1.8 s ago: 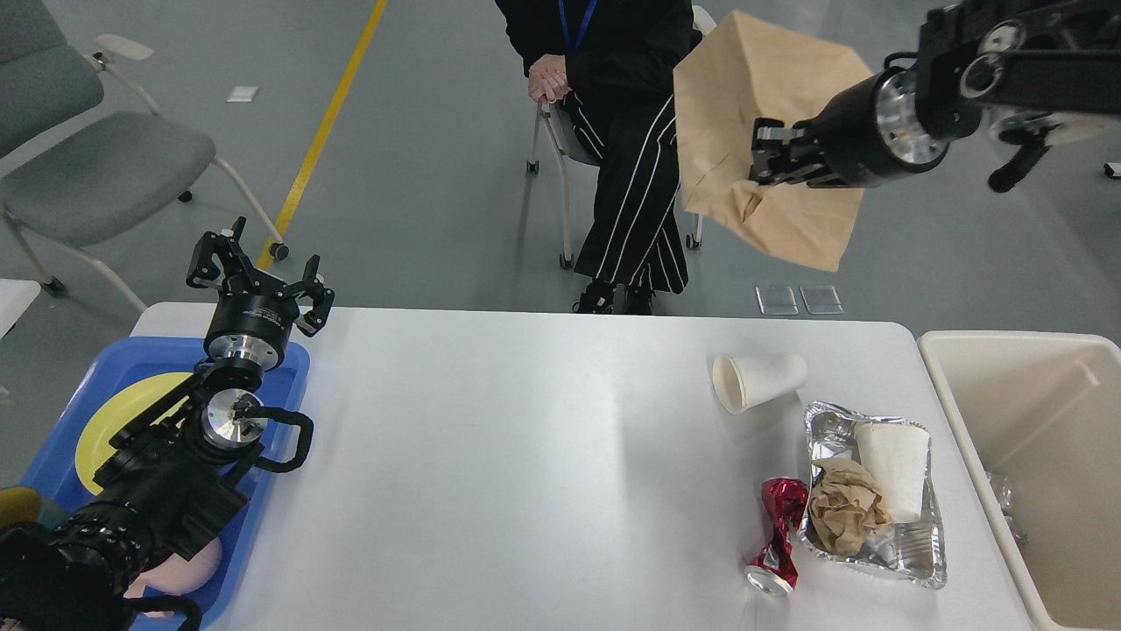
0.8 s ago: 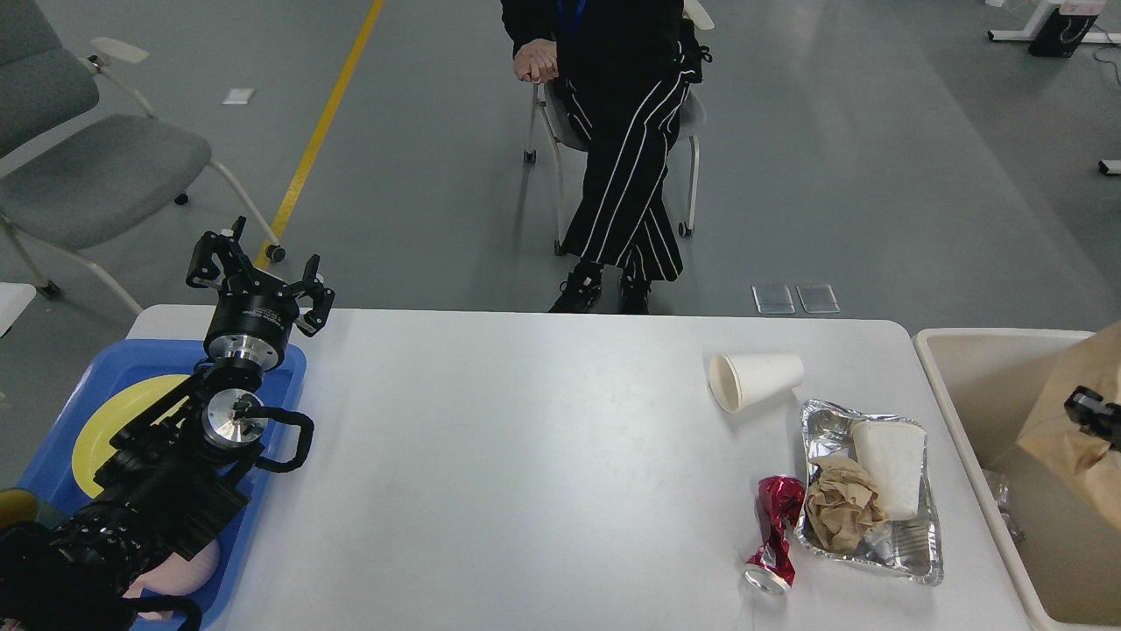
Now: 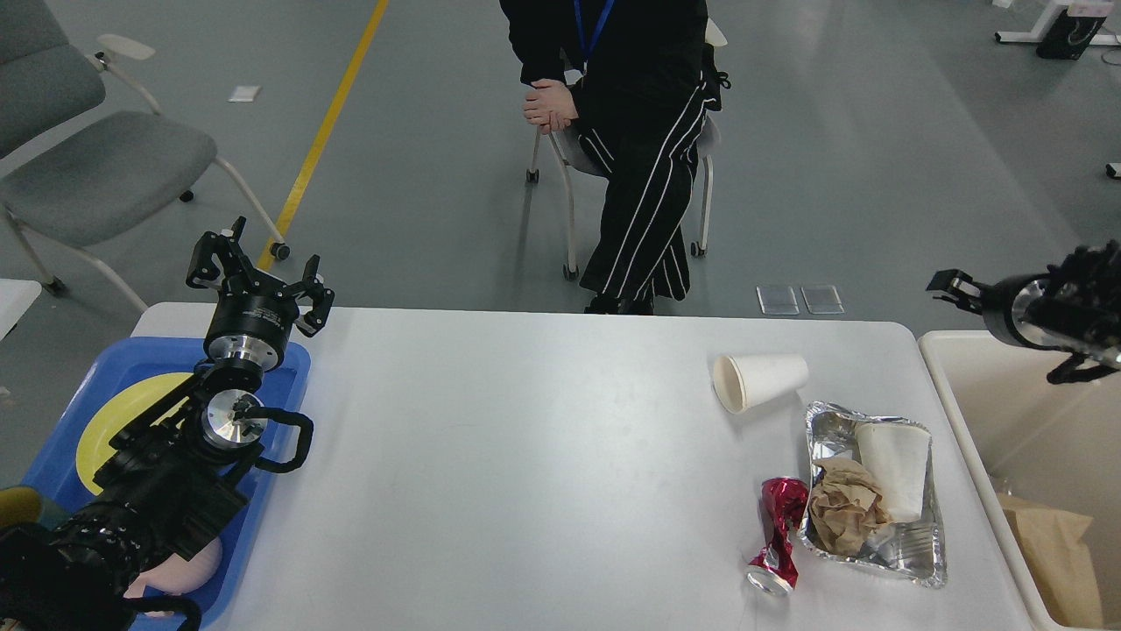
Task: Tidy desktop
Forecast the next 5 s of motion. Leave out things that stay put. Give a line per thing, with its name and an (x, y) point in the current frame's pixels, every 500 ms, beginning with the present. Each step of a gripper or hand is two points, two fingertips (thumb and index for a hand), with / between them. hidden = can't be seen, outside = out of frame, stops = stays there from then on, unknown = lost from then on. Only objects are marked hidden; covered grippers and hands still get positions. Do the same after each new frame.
crumpled brown paper: (848, 507) (848, 507) (848, 507) (848, 507) (848, 507) (847, 507) (836, 506) (848, 447) (870, 309) (953, 183) (1086, 399)
white paper cup: (892, 468) (892, 468) (892, 468) (892, 468) (892, 468) (891, 468) (885, 466) (888, 452) (886, 440) stops
aluminum foil tray: (872, 494) (872, 494) (872, 494) (872, 494) (872, 494) (871, 494) (864, 489) (869, 474) (871, 465) stops
robot's right gripper: (933, 286)/(1003, 318) (799, 219)/(880, 238) (792, 354)/(874, 360) (841, 457)/(920, 474) (826, 466)/(900, 487) (823, 485)/(889, 504) (841, 500)/(841, 500) (865, 455)/(865, 455) (895, 281)/(895, 281) (996, 184)/(996, 184) (1083, 389)/outside

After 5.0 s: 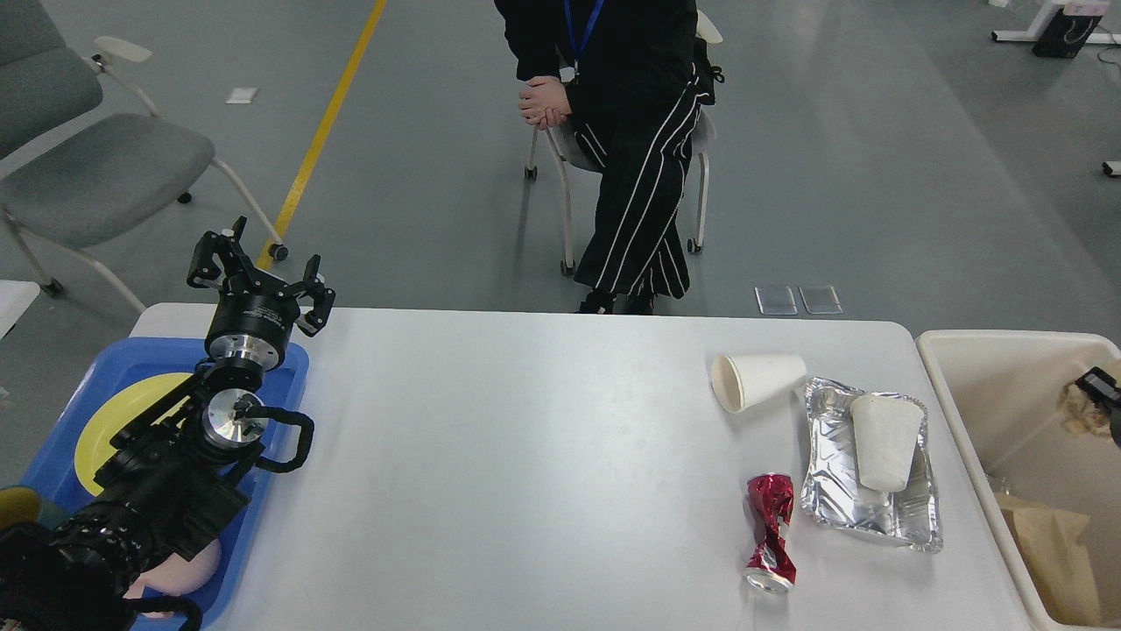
white paper cup: (886, 440) (886, 440) (886, 440) (886, 440) (886, 440) (886, 440) (893, 443) (896, 444) (896, 424) (941, 323) (1002, 320)
aluminum foil tray: (871, 464) (871, 464) (871, 464) (871, 464) (871, 464) (871, 464) (875, 465) (879, 466) (886, 454) (891, 443) (892, 440)
robot's right gripper: (1084, 391)/outside (1072, 347)/outside (878, 256)/(949, 274) (786, 273)/(867, 289) (819, 260)/(910, 276) (895, 378)/(971, 403) (858, 424)/(929, 441) (876, 431)/(916, 440) (888, 432)/(894, 434) (945, 321)/(953, 323) (1011, 126)/(1020, 132)

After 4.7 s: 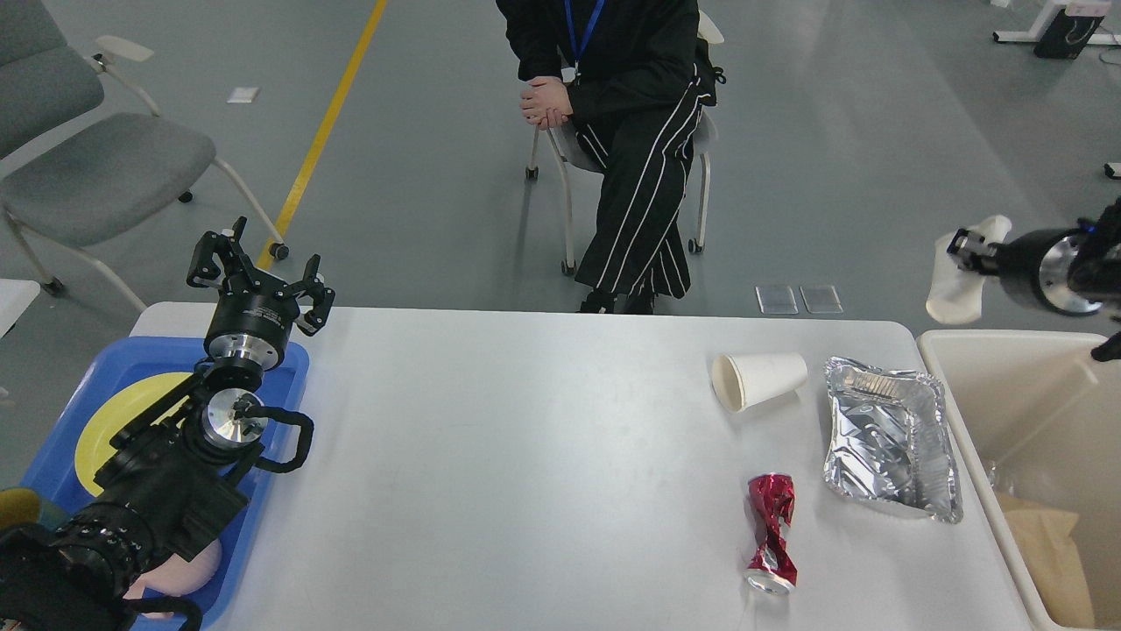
white paper cup: (963, 270) (1024, 350) (1086, 430) (1038, 510) (1016, 529) hidden hidden hidden hidden hidden hidden
aluminum foil tray: (892, 440) (892, 440) (892, 440) (892, 440) (892, 440) (892, 440) (892, 440) (892, 440) (892, 440) (900, 438) (918, 402)
robot's right gripper: (969, 241)/(978, 245) (1054, 143)/(1066, 151) outside (1086, 426)/outside (934, 296)/(1011, 322) (830, 285)/(916, 306) (881, 314)/(968, 337) (946, 407)/(1023, 435) (908, 450)/(979, 477) (953, 481)/(962, 485) (962, 446)/(962, 446)

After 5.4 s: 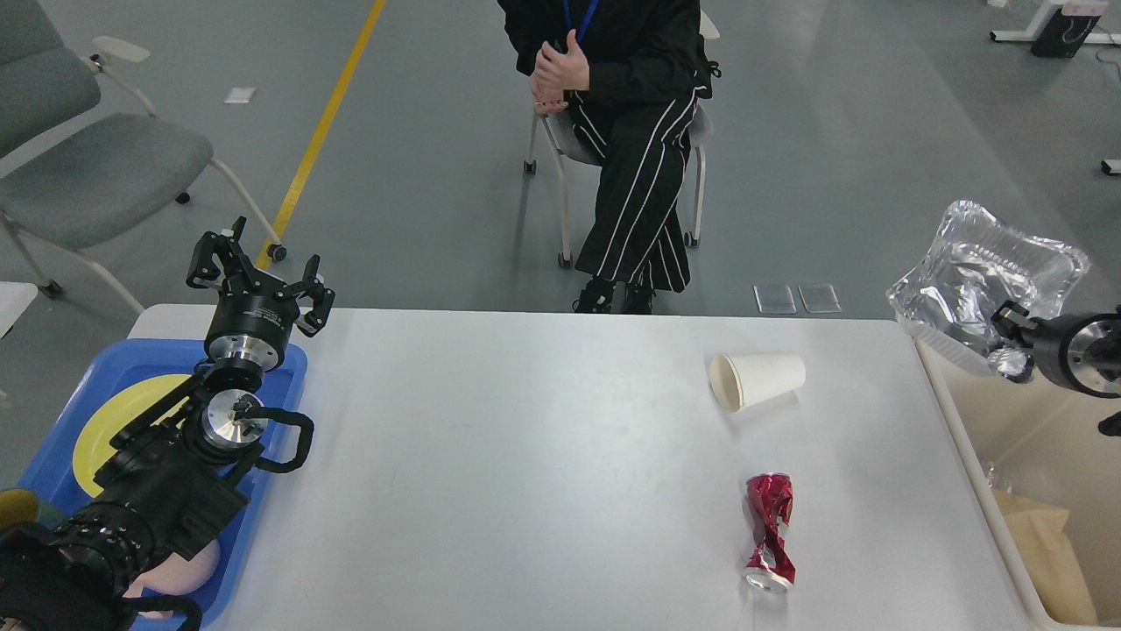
aluminum foil tray: (986, 289) (1019, 374) (1051, 458) (1022, 478) (1021, 489) stops
crushed red can: (771, 533) (771, 533) (771, 533) (771, 533) (771, 533) (771, 533) (771, 533) (771, 533) (771, 533) (804, 494) (898, 256)
human hand on the left: (559, 95)/(555, 110) (566, 94)/(560, 108) (574, 93)/(564, 106) (579, 106)/(570, 119) (588, 120)/(579, 132) (585, 115)/(575, 127) (583, 100)/(573, 112) stops
human hand on the right: (571, 32)/(543, 46) (684, 42)/(661, 58) (798, 53)/(779, 71) (881, 26)/(887, 48) (910, 2)/(919, 19) (905, 11)/(911, 28) (886, 0)/(895, 14) (877, 0)/(886, 11) (870, 0)/(878, 17) stops
robot's right gripper: (1017, 318)/(1017, 318) (1116, 218)/(1116, 218) outside (1091, 377)/outside (861, 281)/(936, 302) (780, 294)/(871, 309) (781, 443)/(861, 458) (743, 525)/(817, 530) (764, 517)/(797, 521) (793, 497)/(793, 497) (896, 236)/(896, 236)

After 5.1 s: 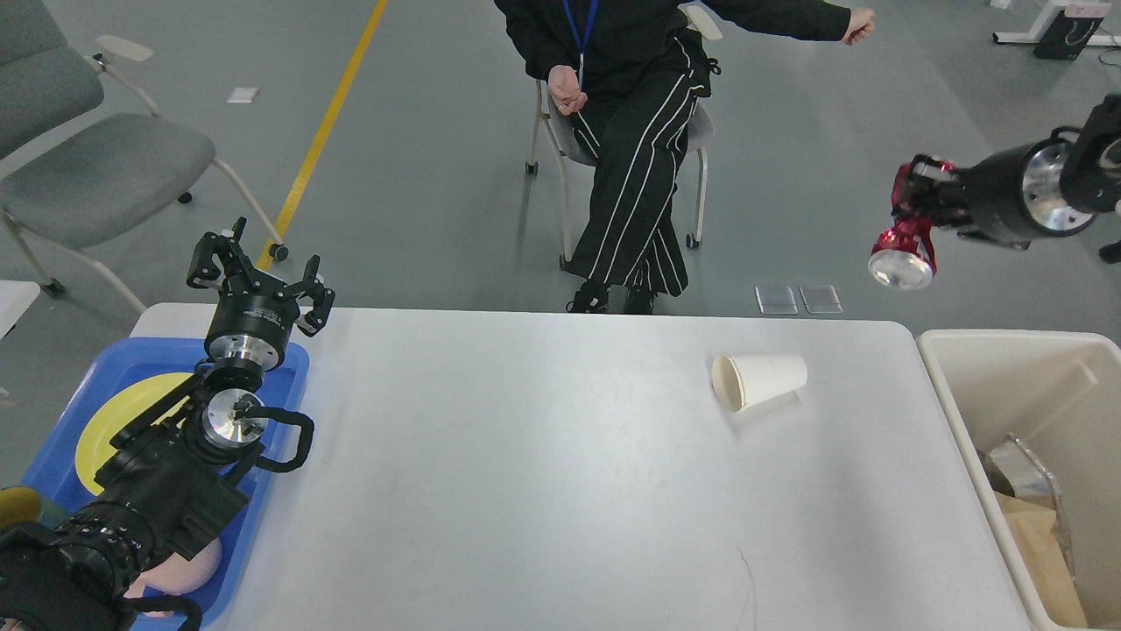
crushed red can: (909, 226) (1072, 339) hidden hidden hidden hidden hidden hidden hidden hidden hidden
human hand on the left: (585, 96)/(575, 109) (585, 99)/(575, 112) (587, 96)/(577, 110) (594, 89)/(585, 103) (581, 87)/(570, 100) (567, 99)/(555, 113) (567, 111)/(555, 124) stops
human hand on the right: (867, 9)/(874, 25) (866, 16)/(873, 30) (766, 30)/(771, 46) (591, 49)/(591, 68) (537, 58)/(534, 77) (536, 71)/(533, 90) (537, 87)/(534, 107) stops
robot's right gripper: (907, 209)/(907, 209) (1119, 307)/(1119, 307) (1072, 426)/outside (1022, 369)/(1091, 414) (943, 232)/(1022, 261) (798, 271)/(893, 276) (778, 285)/(844, 321) (789, 335)/(815, 393) (758, 350)/(784, 407) (748, 364)/(764, 399) (757, 388)/(759, 391)

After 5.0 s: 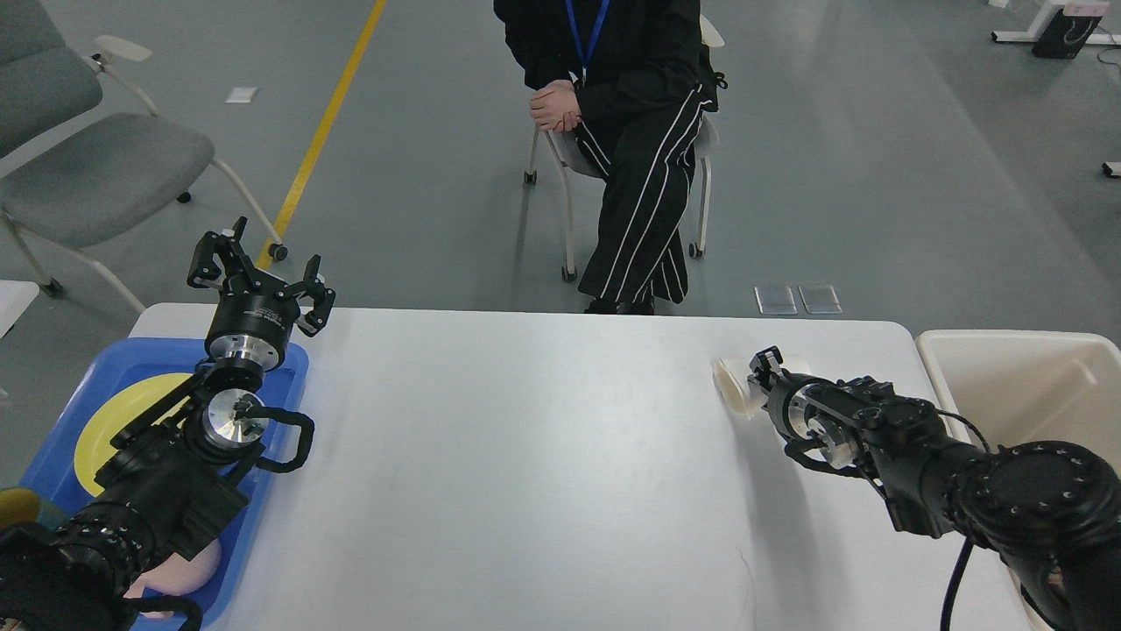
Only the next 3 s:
white paper cup: (758, 384) (789, 302) (831, 191) (951, 178) (1060, 403) (1005, 475) (990, 478)
human hand on the left: (564, 116)/(552, 128) (566, 114)/(554, 127) (568, 112)/(557, 125) (573, 107)/(564, 122) (564, 92)/(558, 109) (554, 78)/(547, 92) (578, 81)/(571, 95)
human hand on the right: (534, 93)/(532, 112) (536, 91)/(535, 111) (539, 88)/(538, 108) (551, 88)/(547, 107) (624, 119)/(624, 141) (730, 142)/(748, 164) (767, 130)/(790, 146)
robot's right gripper: (757, 388)/(758, 391) (752, 363)/(752, 363) (816, 216)/(816, 216) (982, 173)/(982, 173) (1107, 400)/outside (1099, 443)/outside (1004, 223)/(949, 280)

